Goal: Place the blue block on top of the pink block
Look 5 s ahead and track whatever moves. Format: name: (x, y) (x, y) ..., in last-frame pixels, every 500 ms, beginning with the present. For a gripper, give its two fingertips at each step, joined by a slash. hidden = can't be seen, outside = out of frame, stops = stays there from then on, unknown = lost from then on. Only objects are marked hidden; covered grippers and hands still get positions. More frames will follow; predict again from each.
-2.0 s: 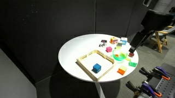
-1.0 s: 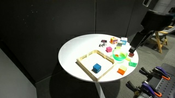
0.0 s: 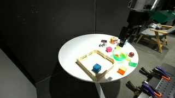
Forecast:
gripper: (131, 43)/(122, 47) (119, 45)/(111, 49) (111, 50)/(104, 53) (108, 51)/(102, 56) (106, 53)/(100, 58) (107, 53)/(100, 58) (106, 55)/(99, 60) (104, 58)/(98, 63) (103, 59)/(97, 65) (101, 60)/(95, 66) (100, 61)/(94, 67)

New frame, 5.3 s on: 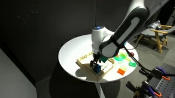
blue block: (97, 68) (97, 68) (97, 68) (97, 67) (97, 65) (99, 62) (101, 59) (104, 55) (107, 51) (111, 49) (114, 47)
gripper: (100, 62)/(94, 68) (100, 62)/(95, 68) (99, 64)/(96, 67) (98, 63)/(95, 67) (99, 62)/(96, 65) (101, 59)/(97, 63) (102, 54)/(98, 57) (106, 51)/(101, 53) (110, 48)/(106, 50) (114, 46)/(110, 47) (117, 44)/(112, 45)

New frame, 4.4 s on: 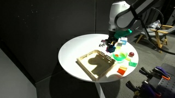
blue block: (111, 49) (113, 47) (116, 45) (116, 45) (116, 44) (116, 44) (115, 44) (113, 43) (112, 43) (112, 45) (111, 46)
gripper: (113, 46)/(109, 48) (116, 44)/(112, 46) (118, 44)/(114, 44) (119, 44)/(114, 45) (119, 44)/(114, 45) (119, 43)/(114, 43) (117, 41)/(112, 42) (116, 41)/(111, 42) (115, 42)/(111, 43) (114, 43)/(110, 44) (115, 43)/(109, 44)

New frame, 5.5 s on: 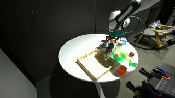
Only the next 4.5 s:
gripper: (115, 42)/(108, 44) (115, 40)/(108, 42) (118, 40)/(110, 41) (121, 40)/(113, 41) (124, 40)/(116, 41) (127, 41)/(119, 43) (130, 42)/(122, 44) (132, 41)/(125, 43) (133, 39)/(126, 41) (134, 39)/(127, 41)

